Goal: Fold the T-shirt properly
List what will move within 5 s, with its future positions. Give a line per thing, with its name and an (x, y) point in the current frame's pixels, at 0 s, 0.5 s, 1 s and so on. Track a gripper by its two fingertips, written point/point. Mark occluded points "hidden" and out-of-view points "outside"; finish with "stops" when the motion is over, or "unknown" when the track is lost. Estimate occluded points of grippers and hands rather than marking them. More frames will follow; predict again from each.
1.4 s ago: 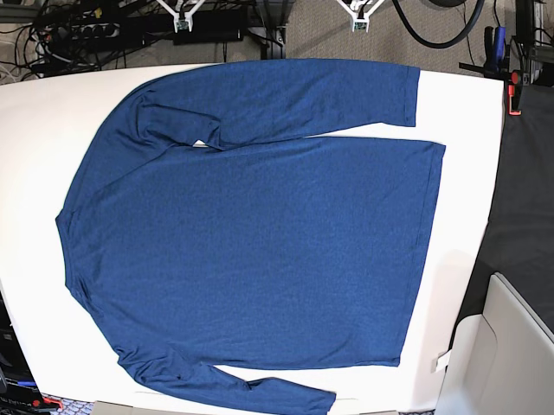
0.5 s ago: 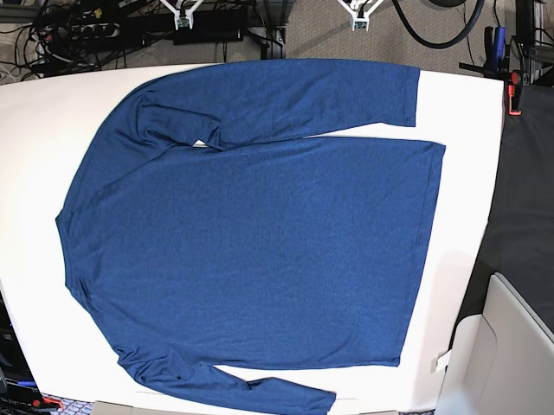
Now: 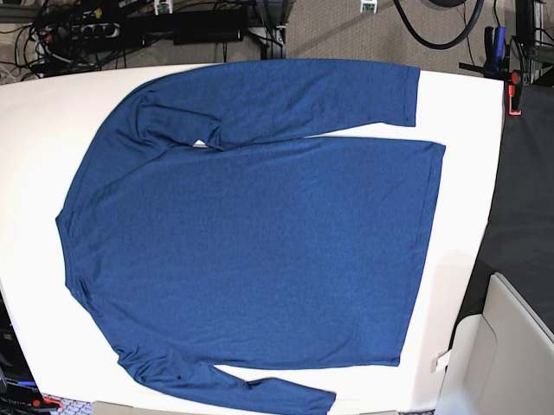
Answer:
robot's left gripper: outside outside (428, 9)/(427, 8) (432, 57)/(431, 57) (415, 87)/(400, 86) (433, 92)/(408, 91) (419, 92)/(394, 90) (385, 90)/(384, 90) (391, 91)/(390, 90) stops
robot's right gripper: outside outside (100, 19)/(98, 20) (71, 61)/(69, 62) (71, 101)/(56, 104) (71, 108)/(55, 110) (70, 113)/(54, 114) (80, 111)/(65, 110) (125, 126)/(103, 120) (129, 129)/(110, 121) (118, 136)/(116, 135)

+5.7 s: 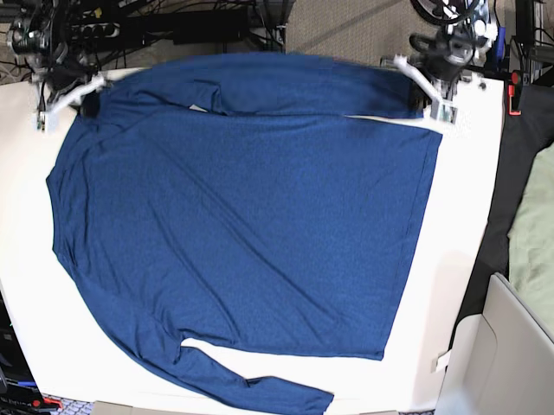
blue long-sleeved T-shirt: (239, 212) (232, 240) (232, 239) (232, 238) (232, 238) (233, 235) (235, 227) (235, 220) (230, 260) stops
robot's left gripper: (416, 105)/(415, 104) (424, 172)/(422, 171) (421, 166)/(419, 166) (451, 146)/(428, 145) (440, 139)/(419, 141) (416, 137)/(414, 137) (427, 116)/(425, 116) (428, 127)/(426, 127) (431, 201)/(430, 201) (430, 214)/(428, 214) (431, 202)/(418, 202)
robot's right gripper: (99, 107)/(97, 107) (97, 140)/(95, 140) (102, 139)/(100, 139) (102, 138)/(100, 137) (104, 137)/(103, 137) (105, 137)/(103, 136) (107, 119)/(105, 118) (91, 138)/(90, 138) (88, 192)/(86, 192) (89, 207)/(88, 207) (89, 200)/(78, 194)

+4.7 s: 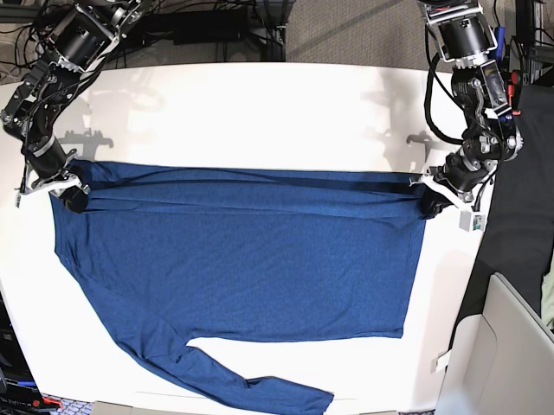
blue long-sleeved T-shirt: (229, 263) (229, 263) (229, 263) (229, 263) (229, 263) (229, 260) (226, 243) (219, 211) (218, 196) stops
robot's left gripper: (427, 209)/(426, 209) (435, 200)/(417, 200) (431, 189)/(414, 190) (426, 193)/(410, 195) (420, 192)/(416, 192) (418, 190)/(416, 190) (419, 167)/(417, 167) (428, 131)/(426, 131) (428, 110)/(426, 110) (436, 129)/(425, 127) (458, 186)/(447, 184)
robot's right gripper: (86, 205)/(85, 204) (84, 196)/(72, 190) (66, 166)/(55, 160) (66, 167)/(54, 161) (70, 173)/(61, 164) (82, 186)/(81, 185) (60, 147)/(59, 146) (52, 120)/(51, 119) (50, 106)/(48, 105) (39, 100)/(31, 92) (8, 134)/outside

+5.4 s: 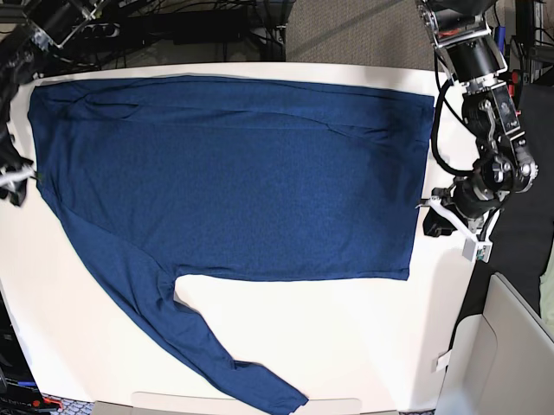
blue long-sleeved T-shirt: (218, 192) (218, 192) (218, 192) (218, 192) (217, 191) (217, 191) (219, 190) (218, 182) (211, 166) (206, 155) (206, 151)
robot's left gripper: (436, 229)/(426, 229) (410, 262)/(401, 263) (409, 263)/(394, 266) (384, 255)/(380, 255) (380, 244)/(379, 244) (380, 244)/(379, 244) (376, 243)/(375, 243) (404, 233)/(403, 233) (415, 203)/(413, 203) (422, 179)/(420, 179) (423, 160)/(422, 160)
robot's right gripper: (29, 201)/(16, 196) (49, 243)/(36, 238) (48, 242)/(35, 237) (49, 246)/(37, 241) (86, 265)/(68, 263) (99, 257)/(77, 253) (105, 254)/(103, 253) (93, 233)/(91, 233) (55, 188)/(53, 188) (49, 161)/(48, 161) (52, 147)/(50, 147)

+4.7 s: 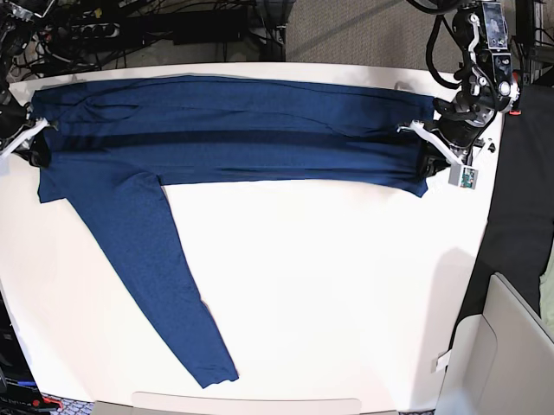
blue long-sleeved T-shirt: (206, 153) (205, 150) (205, 150) (205, 150) (205, 150) (205, 150) (212, 144) (219, 138) (221, 135) stops
robot's left gripper: (423, 172)/(422, 172) (423, 155)/(422, 155) (434, 165)/(416, 163) (437, 195)/(418, 194) (435, 197)/(415, 195) (434, 196)/(415, 195) (434, 195)/(415, 194) (428, 191)/(409, 190) (422, 181)/(403, 180) stops
robot's right gripper: (50, 158)/(48, 158) (50, 137)/(48, 137) (39, 175)/(25, 172) (101, 251)/(86, 250) (128, 275)/(114, 271) (148, 262)/(138, 261) (135, 213)/(133, 213) (201, 156)/(199, 157) (252, 127)/(251, 129) (203, 153)/(185, 166) (163, 204)/(145, 212)

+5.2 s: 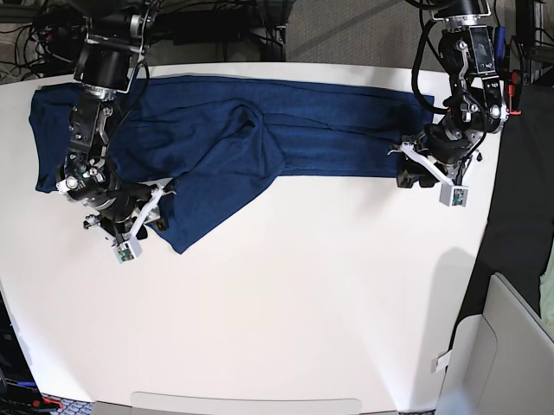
robot's left gripper: (419, 182)/(400, 181) (419, 184)/(400, 183) (419, 184)/(400, 183) (422, 183)/(403, 182) (454, 178)/(436, 180) (455, 172)/(437, 174) (459, 151)/(434, 153) (448, 147)/(424, 146) (440, 139)/(416, 139) (426, 137)/(403, 137) (397, 136)/(393, 136)
robot's right gripper: (167, 220)/(150, 227) (177, 225)/(163, 230) (220, 201)/(219, 202) (349, 166)/(348, 168) (399, 155)/(399, 156) (419, 161)/(411, 177) (249, 185)/(237, 196) (192, 168)/(178, 180) (168, 165)/(154, 175) stops

